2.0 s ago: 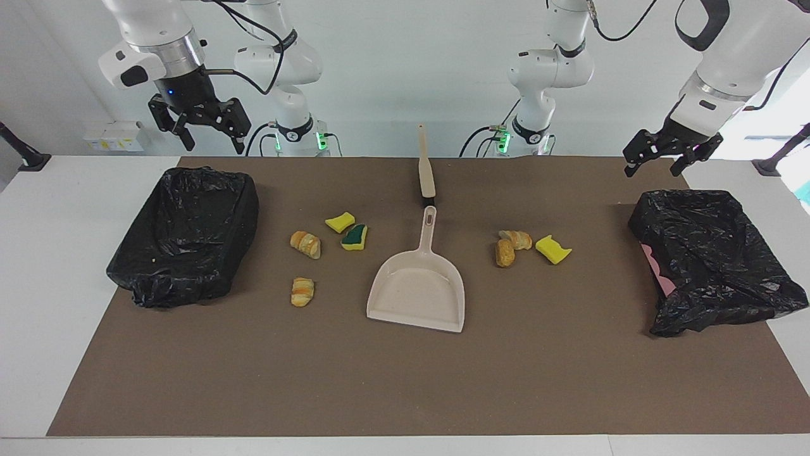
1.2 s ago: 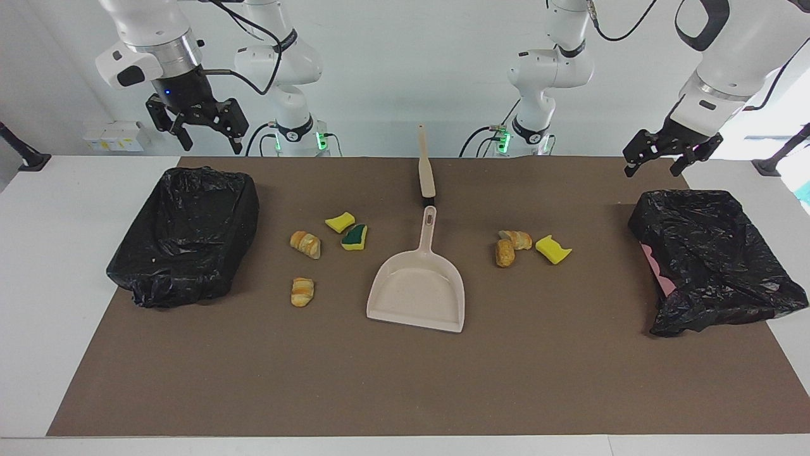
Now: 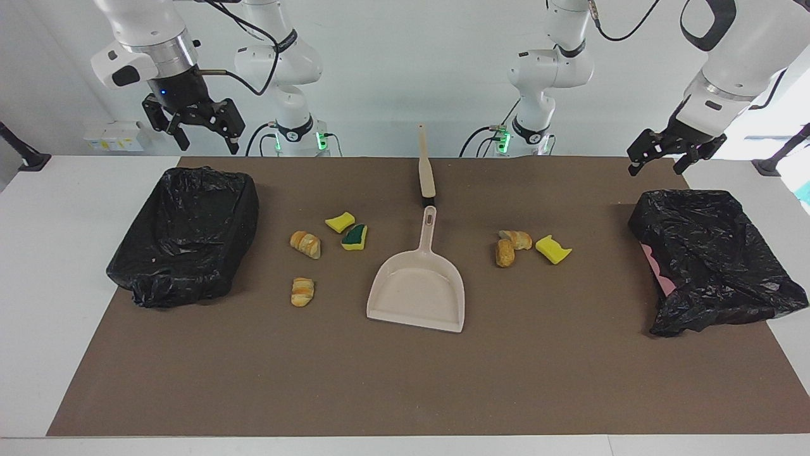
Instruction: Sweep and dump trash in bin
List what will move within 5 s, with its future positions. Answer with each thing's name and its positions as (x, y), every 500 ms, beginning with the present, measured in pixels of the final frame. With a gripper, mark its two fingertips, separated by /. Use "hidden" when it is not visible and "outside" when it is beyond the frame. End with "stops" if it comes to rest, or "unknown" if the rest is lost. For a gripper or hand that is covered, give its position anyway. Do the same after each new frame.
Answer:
beige hand brush: (425, 171) (425, 171) (425, 171) (425, 171) (425, 171) (425, 171) hidden (449, 176) (471, 185) (497, 191) (551, 209)
robot's left gripper: (634, 171)/(676, 169) (556, 167)/(595, 171) (494, 163)/(529, 170) (435, 159)/(466, 162) (416, 153)/(445, 154) (411, 151)/(437, 153) (420, 152)/(428, 152) (441, 160)/(448, 158) (464, 167)/(471, 164) (500, 175)/(507, 173) (558, 190)/(565, 187)
robot's right gripper: (187, 148)/(233, 152) (185, 147)/(231, 152) (181, 146)/(226, 151) (199, 155)/(243, 160) (291, 190)/(332, 197) (368, 224)/(406, 230) (402, 237)/(437, 240) (402, 236)/(436, 240) (413, 236)/(435, 238) (419, 238)/(430, 238) (407, 237)/(417, 234)

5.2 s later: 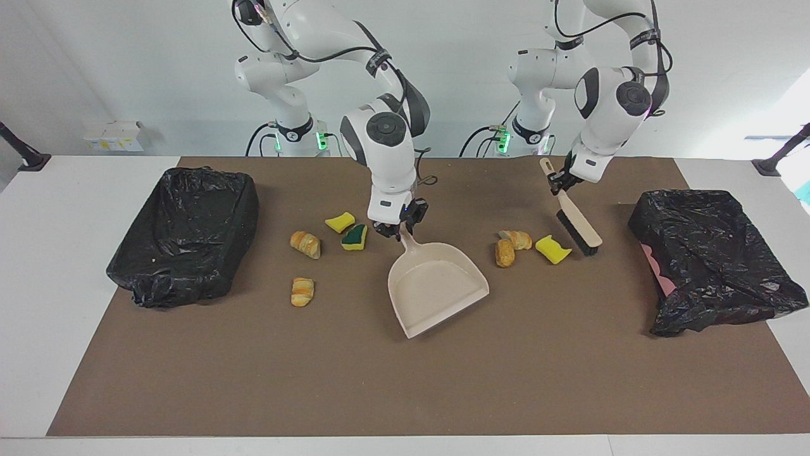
beige dustpan: (433, 280) (427, 275) (420, 266) (420, 266) (415, 257) (411, 256) (411, 256) (411, 256) (411, 256) (406, 257) (370, 265)
beige hand brush: (573, 217) (548, 224) (530, 233) (520, 234) (499, 233) (495, 232) (475, 231) (441, 232) (461, 231) (474, 216) (460, 201)
golden bread roll: (505, 252) (505, 252) (500, 251) (491, 252) (465, 247) (462, 247) (442, 246) (404, 249) (402, 250) (398, 251) (362, 258)
croissant piece: (516, 239) (516, 239) (509, 236) (501, 236) (480, 234) (476, 233) (456, 232) (421, 234) (420, 236) (416, 237) (383, 244)
yellow sponge piece: (553, 250) (544, 252) (523, 257) (513, 258) (488, 257) (485, 257) (464, 256) (424, 260) (433, 262) (428, 263) (393, 273)
robot's left gripper: (556, 192)/(564, 190) (529, 204)/(536, 202) (512, 213)/(519, 210) (495, 215)/(503, 213) (482, 213)/(490, 212) (472, 211)/(480, 210) (439, 206)/(447, 207) (427, 208)/(434, 208) (447, 209)/(454, 208) (460, 195)/(468, 193) (449, 182)/(457, 180)
robot's right gripper: (398, 239)/(408, 234) (379, 245)/(386, 237) (371, 248)/(376, 238) (373, 247)/(377, 238) (369, 249)/(372, 239) (365, 251)/(367, 241) (365, 251)/(367, 241) (365, 251)/(367, 241) (365, 251)/(367, 241) (363, 252)/(364, 242) (322, 261)/(325, 250)

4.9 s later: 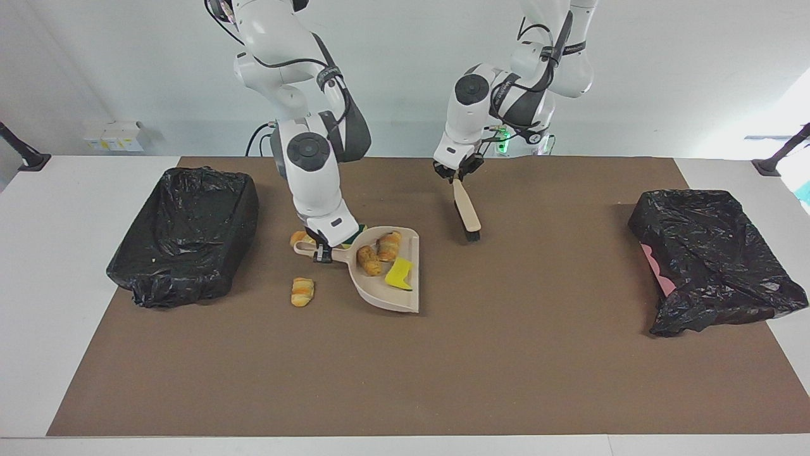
beige dustpan: (377, 266) (314, 254) (254, 233) (190, 207) (160, 198) (146, 195) (142, 196) (137, 193) (131, 186) (155, 185) (216, 201)
beige hand brush: (463, 203) (439, 189) stops
golden bread roll: (368, 260) (305, 247) (244, 224) (178, 200) (153, 191) (162, 193) (194, 203) (205, 206) (205, 206) (205, 206) hidden
croissant piece: (389, 246) (333, 233) (274, 212) (212, 186) (187, 180) (190, 184) (222, 196) (223, 196) (223, 196) (223, 196) hidden
yellow sponge piece: (400, 274) (334, 262) (269, 241) (203, 211) (177, 206) (181, 211) (201, 229) (198, 236) (184, 250) stops
robot's left gripper: (453, 184)/(461, 183) (428, 169)/(435, 168) (422, 171)/(437, 168) (439, 181)/(467, 173) (493, 188)/(526, 184) (580, 206)/(618, 208) (626, 192)/(666, 192) (621, 190)/(662, 190) (613, 189)/(657, 189) (612, 182)/(655, 182) (610, 182)/(652, 182)
robot's right gripper: (328, 261)/(330, 251) (256, 244)/(261, 233) (177, 213)/(184, 203) (121, 195)/(127, 185) (84, 182)/(89, 172) (83, 184)/(86, 173) (78, 183)/(80, 171) (75, 178)/(76, 166) (62, 167)/(63, 155) (110, 163)/(113, 151) (183, 172)/(190, 163)

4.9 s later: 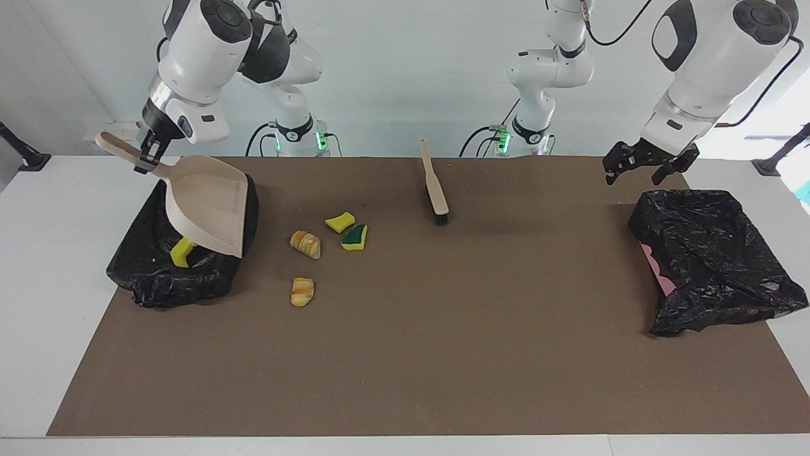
beige dustpan: (199, 198) (265, 211) (355, 252) (418, 275) (445, 281) (451, 288) (457, 294) (461, 291) stops
robot's left gripper: (611, 181)/(654, 181) (608, 182)/(650, 183) (607, 184)/(649, 184) (606, 184)/(647, 185) (605, 185)/(647, 186) (605, 185)/(647, 185) (605, 186)/(647, 186) (603, 192)/(645, 193) (580, 210)/(621, 213) (542, 246)/(581, 250) (476, 256)/(513, 257)
robot's right gripper: (160, 171)/(166, 161) (241, 184)/(251, 176) (327, 210)/(338, 205) (390, 226)/(402, 223) (421, 232)/(433, 230) (430, 245)/(441, 243) (445, 248)/(456, 245) (446, 246)/(461, 245) (443, 242)/(470, 241) (426, 202)/(453, 201) (404, 165)/(427, 164)

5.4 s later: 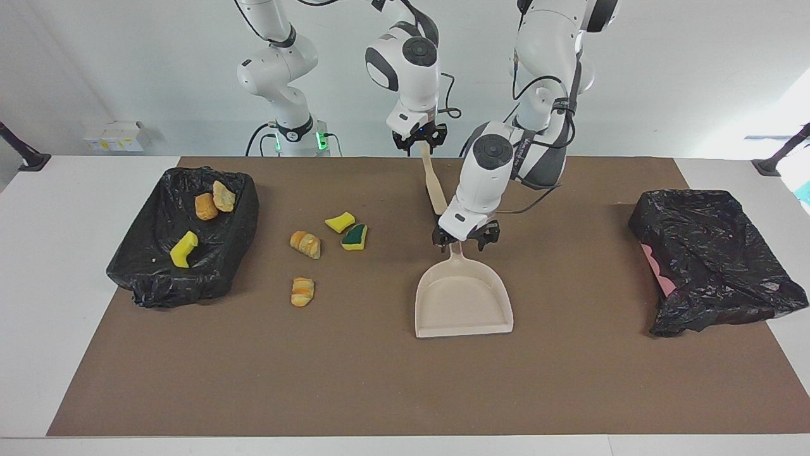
beige dustpan: (463, 290) (467, 289) (496, 289) (513, 278) (543, 265) (513, 242) (464, 227) (441, 223) (435, 223) stops
beige hand brush: (434, 187) (434, 187) (437, 185) (432, 187) (399, 199) (324, 215) (289, 217) (336, 218) (361, 214) (388, 215) (351, 241)
striped croissant piece: (305, 243) (305, 243) (305, 243) (305, 243) (305, 243) (305, 243) (305, 243) (354, 246) (379, 247) (414, 242) (419, 242)
small yellow sponge piece: (339, 222) (339, 222) (339, 222) (339, 222) (339, 222) (339, 222) (339, 222) (361, 220) (379, 217) (413, 214) (419, 215)
green and yellow sponge piece: (354, 237) (354, 237) (354, 237) (354, 237) (354, 237) (354, 237) (354, 237) (376, 232) (394, 229) (434, 223) (441, 223)
robot's left gripper: (445, 251)/(479, 249) (452, 252)/(466, 251) (477, 248)/(489, 247) (542, 224)/(554, 228) (577, 221)/(587, 230) (534, 206)/(540, 216) (495, 203)/(500, 212) (475, 201)/(479, 210) (467, 201)/(472, 209) stops
robot's right gripper: (409, 155)/(430, 153) (420, 161)/(435, 159) (425, 159)/(432, 158) (420, 164)/(428, 163) (355, 173)/(364, 174) (305, 186)/(314, 188) (288, 183)/(297, 185) (326, 191)/(334, 191) (381, 177)/(388, 175) (372, 189)/(380, 188) (310, 223)/(319, 222)

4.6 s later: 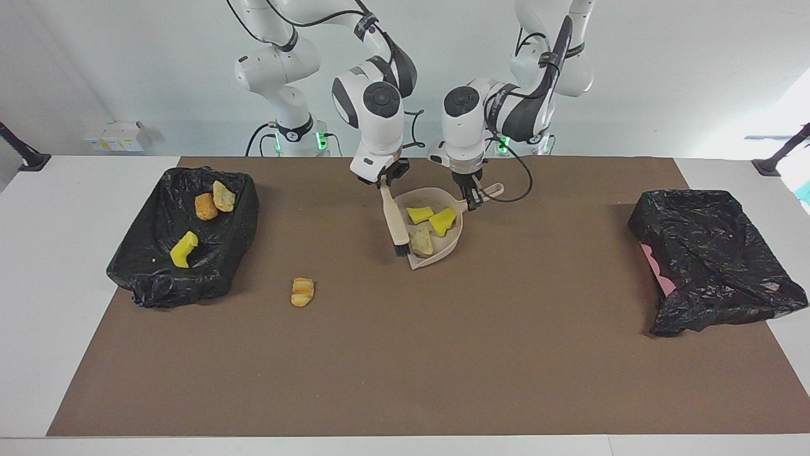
beige dustpan: (432, 223) (430, 224) (430, 229) (430, 229) (430, 229) (436, 232) (476, 238) (540, 236) (633, 226) (698, 217) (744, 219)
beige hand brush: (394, 215) (342, 247) (277, 286) (305, 279) (390, 234) (401, 217) (390, 203) (397, 197) (424, 182) stops
striped croissant piece: (420, 241) (419, 242) (423, 246) (424, 247) (426, 247) (442, 250) (477, 257) (540, 258) (637, 251) (709, 239) (752, 237)
striped bread piece: (302, 291) (302, 291) (303, 291) (319, 283) (405, 238) (424, 230) (459, 234) (520, 232) (611, 222) (675, 213) (717, 219)
small yellow sponge piece: (419, 214) (419, 215) (418, 219) (418, 220) (419, 219) (432, 212) (472, 218) (535, 214) (623, 203) (683, 193) (724, 195)
green and yellow sponge piece: (442, 222) (440, 223) (440, 227) (440, 227) (441, 227) (450, 229) (488, 237) (553, 237) (647, 226) (713, 212) (759, 212)
robot's left gripper: (467, 202)/(471, 210) (466, 206)/(470, 213) (466, 208)/(471, 215) (466, 207)/(470, 215) (466, 207)/(470, 215) (470, 212)/(474, 220) (512, 223)/(516, 232) (587, 222)/(591, 233) (679, 212)/(685, 223) (761, 187)/(771, 197) outside
robot's right gripper: (362, 193)/(371, 191) (294, 230)/(304, 229) (267, 248)/(277, 248) (327, 229)/(336, 227) (385, 194)/(393, 191) (378, 180)/(387, 177) (374, 171)/(383, 169) (387, 161)/(395, 160) (416, 154)/(424, 153) stops

